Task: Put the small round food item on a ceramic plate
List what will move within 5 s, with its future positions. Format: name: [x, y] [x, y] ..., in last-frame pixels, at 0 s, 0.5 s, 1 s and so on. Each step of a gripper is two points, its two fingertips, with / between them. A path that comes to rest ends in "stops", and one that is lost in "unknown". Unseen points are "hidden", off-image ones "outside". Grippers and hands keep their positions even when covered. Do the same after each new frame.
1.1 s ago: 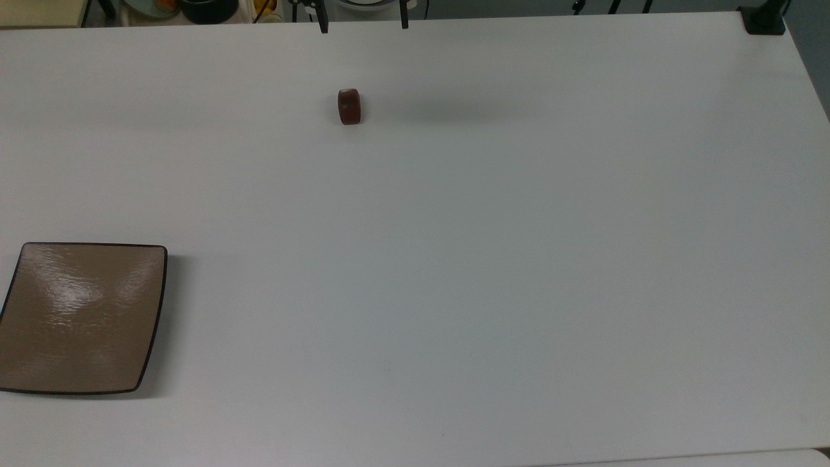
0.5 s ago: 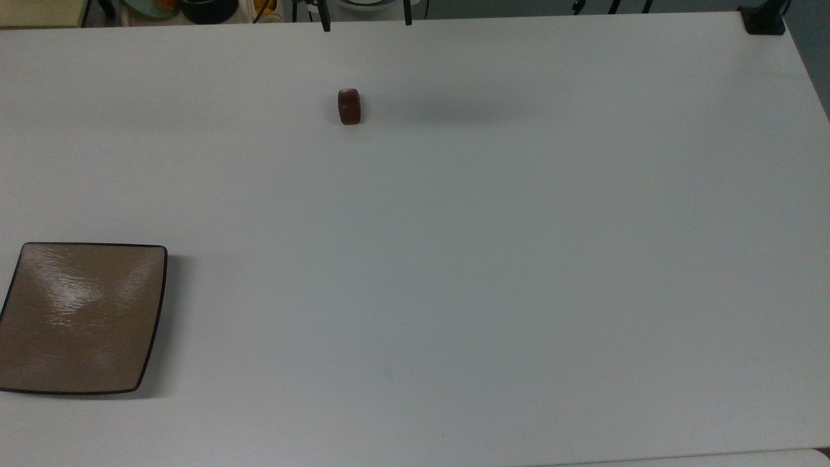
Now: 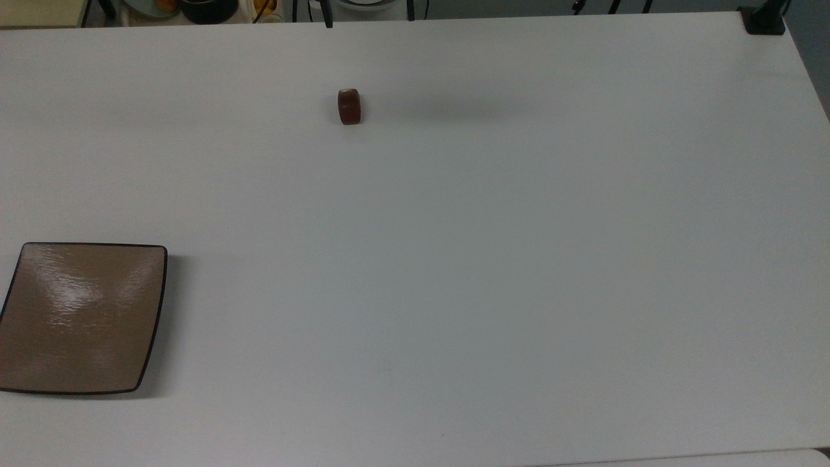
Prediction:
small round reddish-brown food item: [349, 106] [349, 106] [349, 106] [349, 106] [349, 106] [349, 106] [349, 106] [349, 107] [347, 108] [334, 109] [293, 108]
gripper: [331, 23]/[406, 16] outside outside outside [332, 34]/[386, 30] [331, 70]/[383, 67] [328, 97]/[378, 94] [333, 105]/[367, 103] [340, 106]/[353, 105] [331, 109]/[345, 109] [286, 107]/[302, 108]

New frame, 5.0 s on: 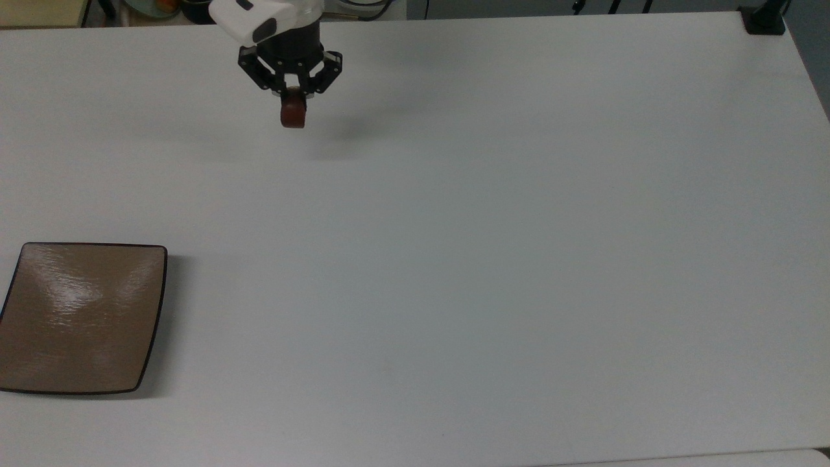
small round reddish-brown food item: [293, 108] [229, 142] [143, 186] [88, 249] [78, 299] [83, 317] [88, 331] stops
gripper: [286, 107]/[302, 108] [225, 138]/[243, 140] [142, 180]/[160, 182] [81, 245]/[100, 247] [68, 302]/[89, 305] [77, 315]/[99, 318] [63, 313]/[113, 320] [43, 302]/[114, 312] [44, 165]/[127, 173] [167, 15]/[246, 25] outside

